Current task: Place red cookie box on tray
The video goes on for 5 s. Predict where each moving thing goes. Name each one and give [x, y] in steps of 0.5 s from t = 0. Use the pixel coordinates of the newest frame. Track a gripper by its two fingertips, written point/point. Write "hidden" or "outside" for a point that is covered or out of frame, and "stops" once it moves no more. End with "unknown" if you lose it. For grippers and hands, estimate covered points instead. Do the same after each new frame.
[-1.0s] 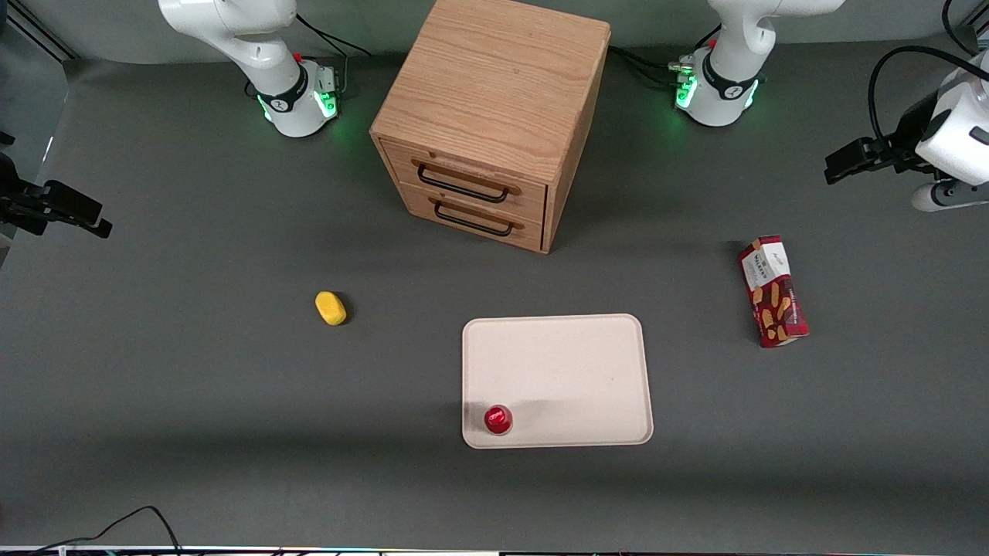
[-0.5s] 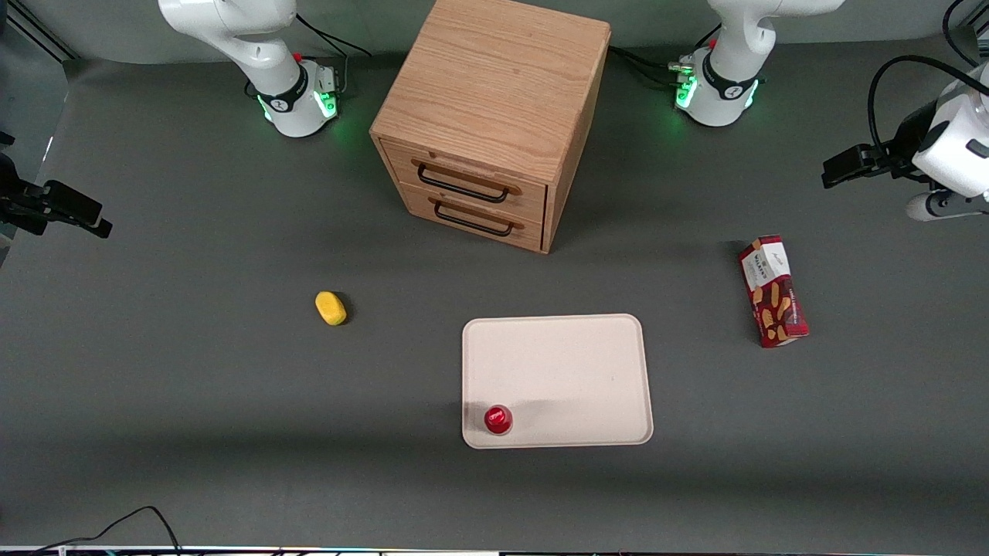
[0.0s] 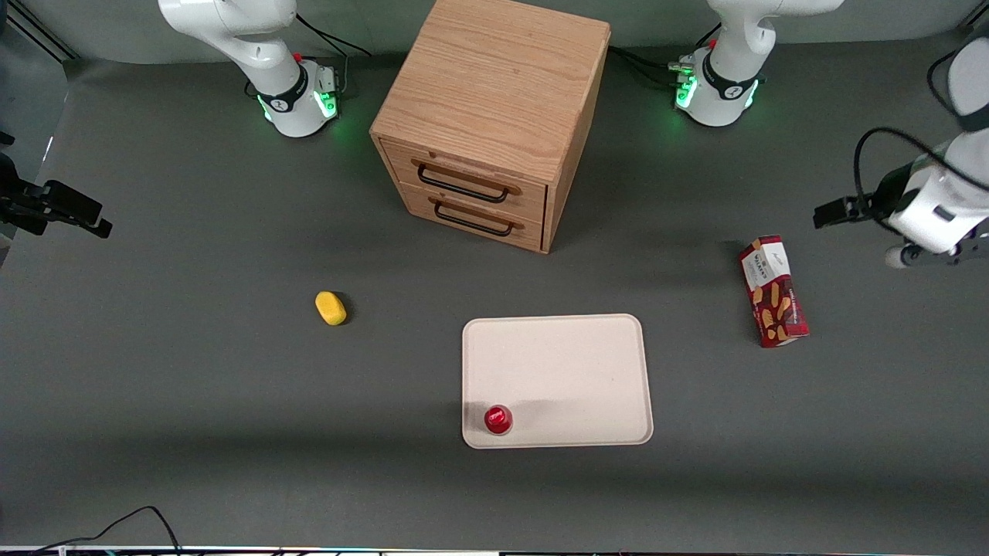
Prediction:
red cookie box: [773, 292] [773, 292] [773, 292] [775, 291] [754, 295] [672, 325] [623, 345] [612, 355] [609, 361] stops
gripper: [817, 224]/[872, 216] [778, 280]/[823, 273] [761, 299]/[800, 295] [774, 303]/[781, 302] [776, 297]/[781, 296] [681, 329]/[686, 327] [608, 354]/[612, 353] [614, 367]/[617, 366] [608, 377]/[620, 372] [620, 366]/[661, 345] [684, 306]/[737, 287]

